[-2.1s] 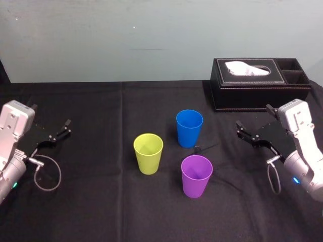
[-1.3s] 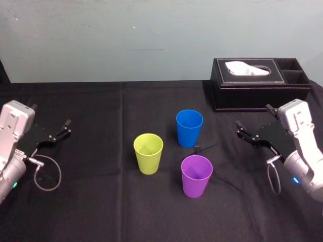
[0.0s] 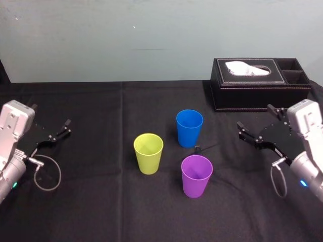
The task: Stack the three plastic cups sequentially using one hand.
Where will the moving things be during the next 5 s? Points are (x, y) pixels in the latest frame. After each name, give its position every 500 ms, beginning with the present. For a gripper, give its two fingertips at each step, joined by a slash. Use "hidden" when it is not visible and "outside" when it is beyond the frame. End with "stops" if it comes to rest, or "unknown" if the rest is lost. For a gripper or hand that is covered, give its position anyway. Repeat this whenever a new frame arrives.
robot's right gripper: (238, 121)/(266, 105) (244, 126)/(272, 108) (241, 154)/(266, 133) (232, 180)/(254, 158) (220, 195)/(241, 171) (211, 199)/(232, 176) (204, 198)/(225, 175) (198, 195)/(219, 173) (191, 189)/(212, 168) (187, 184)/(208, 164) (183, 182)/(204, 163)

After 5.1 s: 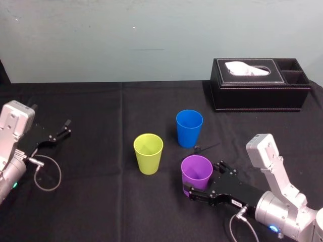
purple plastic cup: (196, 176) (196, 176) (197, 175) (198, 173) (205, 158) (213, 126) (210, 107) (204, 104) (201, 103) (198, 103) (196, 103)
robot's right gripper: (182, 182)/(204, 162) (182, 181)/(203, 162) (185, 178)/(200, 164) (185, 178)/(200, 164) (192, 163)/(209, 148) (201, 126)/(220, 112) (196, 108)/(215, 96) (190, 104)/(209, 92) (186, 102)/(205, 91) (184, 102)/(203, 91) (184, 102)/(202, 93)

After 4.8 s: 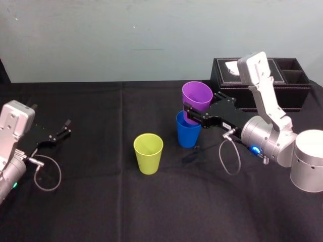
purple plastic cup: (196, 102) (195, 103) (194, 105) (192, 108) (192, 112) (189, 125) stops
robot's right gripper: (184, 102)/(202, 92) (183, 103)/(201, 93) (183, 104)/(201, 95) (181, 108)/(198, 98) (180, 108)/(199, 98) (178, 110)/(202, 97) (178, 109)/(203, 96) (186, 112)/(211, 96) (187, 147)/(210, 127) (174, 171)/(197, 149) (166, 174)/(189, 154)

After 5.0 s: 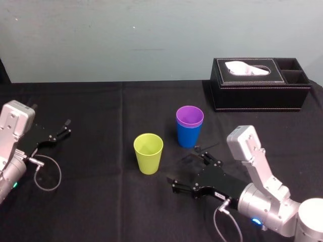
lime green plastic cup: (148, 153) (148, 153) (148, 153) (148, 153) (148, 153) (148, 153) (148, 153) (148, 153) (150, 152) (150, 152) (151, 147)
robot's right gripper: (166, 174)/(189, 154) (157, 174)/(180, 154) (150, 169)/(172, 150) (144, 166)/(166, 147) (140, 165)/(163, 147) (140, 164)/(163, 146) (138, 162)/(160, 144) (136, 159)/(159, 142) (138, 157)/(156, 144) (139, 157)/(155, 144) (140, 153)/(157, 140)

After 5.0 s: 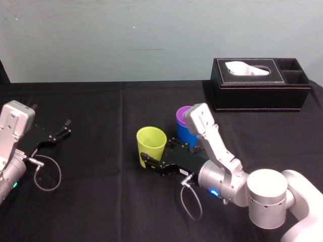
lime green plastic cup: (151, 147) (166, 130) (181, 112) (194, 97) (200, 96) (198, 97) (194, 99) (193, 104) (193, 106) (190, 121) (190, 121)
robot's right gripper: (140, 153)/(157, 140) (152, 133)/(171, 120) (167, 112)/(186, 99) (183, 101)/(202, 90) (189, 100)/(207, 90) (186, 100)/(205, 91) (183, 102)/(201, 93) (182, 107)/(200, 98) (181, 109)/(200, 99) (179, 110)/(204, 97) (180, 109)/(206, 96)

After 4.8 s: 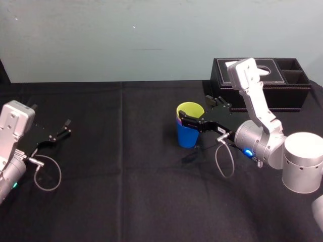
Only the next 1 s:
robot's right gripper: (179, 110)/(204, 97) (195, 103)/(222, 91) (223, 114)/(250, 105)

